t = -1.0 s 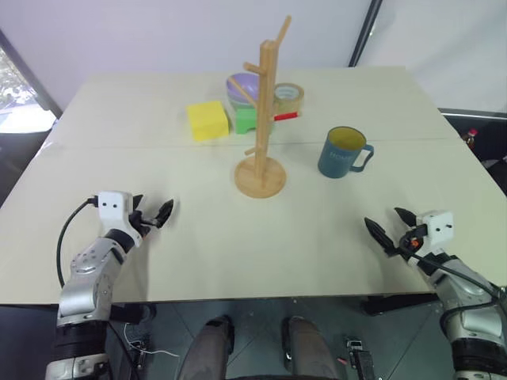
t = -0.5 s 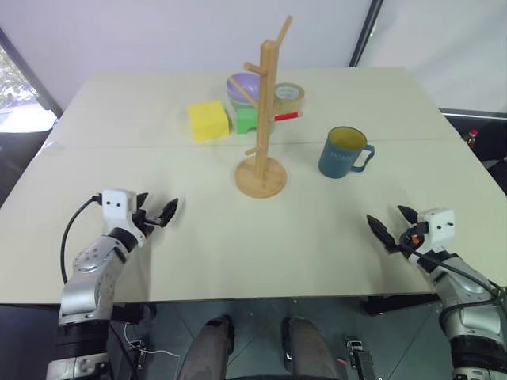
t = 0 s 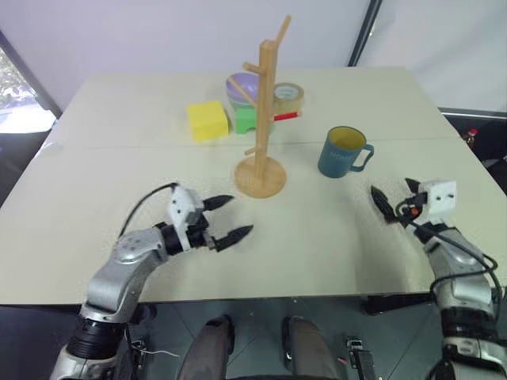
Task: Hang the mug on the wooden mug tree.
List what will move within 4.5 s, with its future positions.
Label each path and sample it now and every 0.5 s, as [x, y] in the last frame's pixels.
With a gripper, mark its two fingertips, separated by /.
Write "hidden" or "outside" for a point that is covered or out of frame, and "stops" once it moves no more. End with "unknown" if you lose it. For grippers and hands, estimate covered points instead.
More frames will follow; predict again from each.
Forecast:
teal mug with yellow interior: [345, 152] [341, 150] [337, 148] [338, 153] [318, 155] [287, 149] [291, 144] [295, 140] [284, 142] [278, 145]
left gripper: [234, 197]/[253, 225] [255, 197]/[273, 230] [262, 192]/[281, 226] [261, 190]/[280, 224] [216, 169]/[240, 194] [203, 158]/[225, 186] [208, 161]/[229, 190] [212, 165]/[234, 194] stops
right gripper: [372, 185]/[405, 178] [360, 168]/[385, 164] [350, 157]/[365, 155] [353, 152]/[360, 150] [337, 139]/[341, 135] [303, 123]/[305, 118] [306, 120]/[309, 114] [310, 116]/[312, 110] [296, 121]/[300, 108] [290, 127]/[299, 99]

